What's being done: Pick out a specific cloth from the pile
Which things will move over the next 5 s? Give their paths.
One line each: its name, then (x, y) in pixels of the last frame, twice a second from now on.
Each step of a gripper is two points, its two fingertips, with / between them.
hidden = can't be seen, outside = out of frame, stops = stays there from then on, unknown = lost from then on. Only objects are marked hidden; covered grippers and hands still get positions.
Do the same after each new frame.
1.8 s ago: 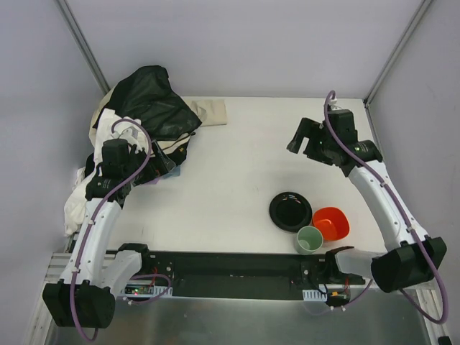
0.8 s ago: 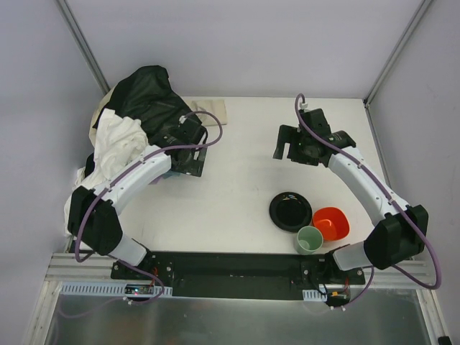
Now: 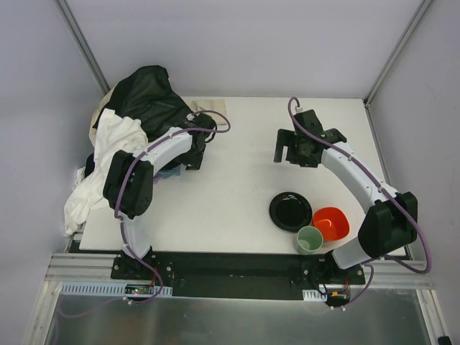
blue-grey cloth: (162, 158) (162, 158) (161, 155) (162, 145) (162, 138) (160, 142) (163, 144) stops
white cloth: (101, 167) (101, 167) (102, 166) (101, 171) (104, 183) (108, 193) (108, 193) (108, 193) (108, 193) (111, 190) (110, 187)
black jacket: (149, 112) (149, 113) (149, 111) (148, 104) (142, 99) (138, 103) (139, 106) stops
red cloth: hidden hidden hidden hidden (139, 140) (138, 145) (143, 149) stops
robot's left gripper: (165, 159)/(187, 167) (162, 165)/(180, 171) (170, 169)/(170, 169) (168, 133)/(168, 133) (120, 109)/(120, 109) (125, 148)/(126, 147) (126, 155)/(145, 140) (136, 178)/(149, 157) (138, 199)/(144, 175) (127, 210)/(130, 186) (118, 205)/(122, 186)
robot's right gripper: (276, 160)/(300, 160) (275, 158)/(299, 158) (276, 159)/(299, 159) (276, 159)/(299, 159) (276, 158)/(300, 158) (276, 156)/(299, 155) (275, 150)/(299, 148) (274, 148)/(297, 145) (285, 155)/(308, 153) (284, 157)/(307, 156) (285, 161)/(308, 161)

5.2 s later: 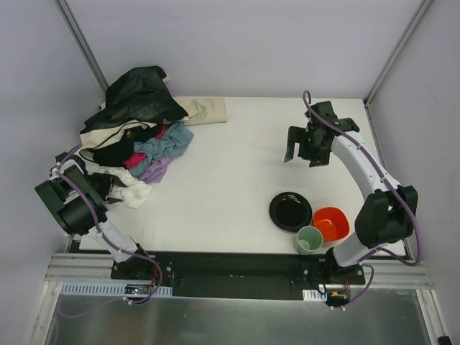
purple cloth: (155, 165) (155, 165) (155, 165) (155, 165) (155, 165) (155, 165) (155, 165) (155, 165) (153, 165) (148, 161) (146, 157)
blue-grey cloth: (162, 145) (162, 146) (159, 149) (159, 149) (160, 149) (161, 150) (162, 150) (162, 148) (160, 146) (157, 137) (152, 125)
white cloth: (109, 186) (104, 175) (96, 126) (107, 110) (114, 127) (116, 128) (115, 127) (112, 124) (110, 118) (110, 110) (102, 112)
black jacket: (137, 108) (137, 108) (139, 109) (142, 109) (144, 110) (145, 111) (145, 110) (145, 109) (145, 106) (143, 99) (142, 92)
red cloth: (144, 149) (143, 149) (142, 149) (144, 150) (145, 152) (146, 154) (146, 154) (146, 150) (148, 143) (146, 127) (142, 109)
robot's left gripper: (119, 199)/(122, 187) (110, 169)/(110, 169) (89, 68)/(89, 68) (105, 37)/(105, 37) (128, 114)/(132, 92) (131, 162)/(132, 139) (142, 187)/(143, 164) (145, 189)/(147, 166) (140, 159)/(142, 148) (134, 129)/(134, 128) (135, 109)/(135, 107)
robot's right gripper: (287, 160)/(310, 160) (289, 155)/(313, 157) (288, 147)/(312, 149) (288, 147)/(312, 149) (287, 151)/(310, 153) (285, 152)/(307, 154) (285, 158)/(307, 160) (283, 155)/(305, 156) (283, 154)/(305, 156) (259, 144)/(280, 143) (196, 142)/(215, 144)

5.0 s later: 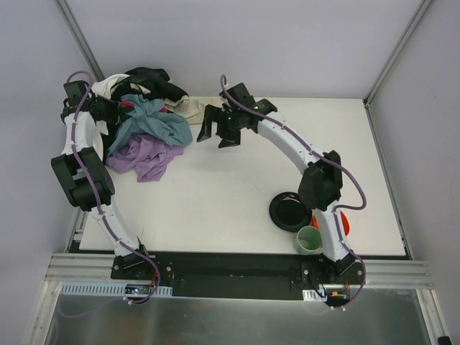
purple cloth: (146, 157) (146, 157) (146, 157) (145, 157) (146, 158) (157, 154) (184, 143) (208, 141) (203, 161) (203, 163) (200, 169)
blue-grey cloth: (152, 125) (151, 125) (152, 125) (152, 125) (154, 126) (159, 125) (159, 125) (157, 131) (160, 134) (160, 135) (158, 139)
white cloth: (102, 111) (102, 113) (103, 114) (103, 114) (104, 116) (106, 119) (108, 125) (108, 127) (109, 130) stops
black jacket: (142, 92) (142, 92) (143, 92) (143, 92) (144, 93) (146, 93) (148, 95) (150, 96) stops
beige cloth: (197, 110) (197, 110) (198, 109) (198, 109) (198, 109) (200, 106) (205, 104) (208, 105) (208, 106) (210, 106) (212, 106)
red cloth: (142, 109) (144, 110) (145, 111) (145, 111) (146, 113) (147, 114) (148, 113) (148, 116) (147, 121) (147, 124) (148, 127)
robot's left gripper: (134, 108)/(134, 107) (138, 111)/(138, 109) (140, 113)/(140, 112) (140, 114)/(140, 112) (141, 115)/(141, 114) (143, 117)/(143, 116) (141, 119)/(141, 118) (140, 121)/(140, 120) (141, 132)/(143, 120) (140, 138)/(144, 118) (140, 144)/(146, 124)
robot's right gripper: (199, 140)/(218, 141) (172, 155)/(188, 164) (163, 155)/(177, 166) (159, 160)/(164, 165) (163, 162)/(163, 162) (183, 150)/(183, 150) (218, 126)/(218, 126) (246, 101)/(246, 101) (209, 140)/(229, 140) (204, 161)/(223, 160) (189, 179)/(209, 176)

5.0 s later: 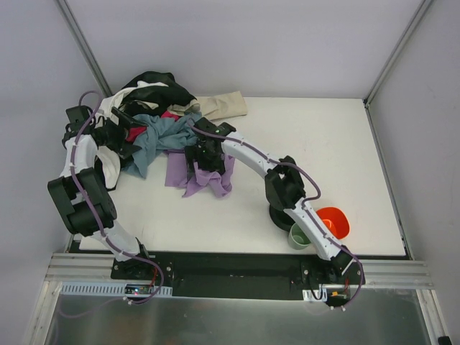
purple cloth: (200, 169) (198, 169) (210, 156) (225, 126) (240, 124) (240, 166) (238, 181) (236, 181) (234, 179) (230, 176) (220, 175)
blue-grey cloth: (158, 139) (159, 140) (164, 139) (164, 139) (170, 147) (179, 162) (178, 171) (183, 175) (173, 171) (154, 163) (152, 163)
white cloth: (111, 132) (112, 132) (112, 132) (112, 132) (118, 129) (123, 131) (123, 127) (122, 128) (123, 127) stops
black jacket: (152, 98) (152, 98) (152, 98) (152, 98) (160, 103) (167, 110) (167, 110) (167, 108) stops
beige cloth: (212, 106) (212, 106) (212, 106) (212, 106) (221, 118) (230, 123) (230, 123) (230, 123) (229, 123) (226, 124) (223, 123)
red cloth: (148, 127) (152, 127) (154, 126) (154, 126) (156, 139) (164, 149) (163, 155) (165, 155) (163, 153) (159, 147) (158, 147)
robot's left gripper: (140, 144)/(147, 124) (141, 149)/(149, 130) (142, 152)/(150, 133) (143, 152)/(151, 134) (146, 156)/(154, 138) (154, 157)/(163, 140) (186, 150)/(201, 139) (200, 153)/(208, 151) (177, 138)/(177, 138) (118, 143)/(118, 143) (123, 151)/(123, 151)
robot's right gripper: (189, 179)/(209, 176) (204, 178)/(204, 177) (227, 158)/(228, 158) (249, 107)/(249, 107) (284, 74)/(285, 74) (246, 122)/(248, 122) (231, 162)/(252, 157) (237, 166)/(258, 161) (245, 150)/(266, 149) (234, 153)/(253, 154) (216, 153)/(225, 155)

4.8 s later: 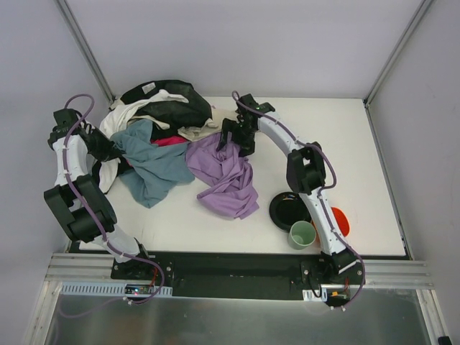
purple cloth: (224, 174) (215, 176) (214, 145) (251, 96) (305, 67) (323, 116) (332, 157) (332, 168) stops
beige cloth: (224, 124) (223, 122) (225, 132) (227, 129) (234, 126) stops
robot's left gripper: (122, 151)/(122, 151) (124, 150)/(124, 150) (125, 151)/(125, 151) (125, 151)/(125, 151) (122, 152)/(122, 152) (123, 154)/(124, 153) (115, 158)/(129, 140) (130, 148)/(146, 133) (150, 141)/(167, 128) (154, 153)/(175, 144) (146, 169)/(170, 164)
robot's right gripper: (218, 151)/(237, 154) (216, 155)/(216, 155) (212, 118)/(213, 118) (260, 50)/(260, 50) (324, 25)/(324, 25) (367, 62)/(367, 62) (344, 139)/(344, 139) (333, 164)/(334, 164) (332, 146)/(353, 157) (318, 138)/(343, 145) (311, 146)/(337, 151)

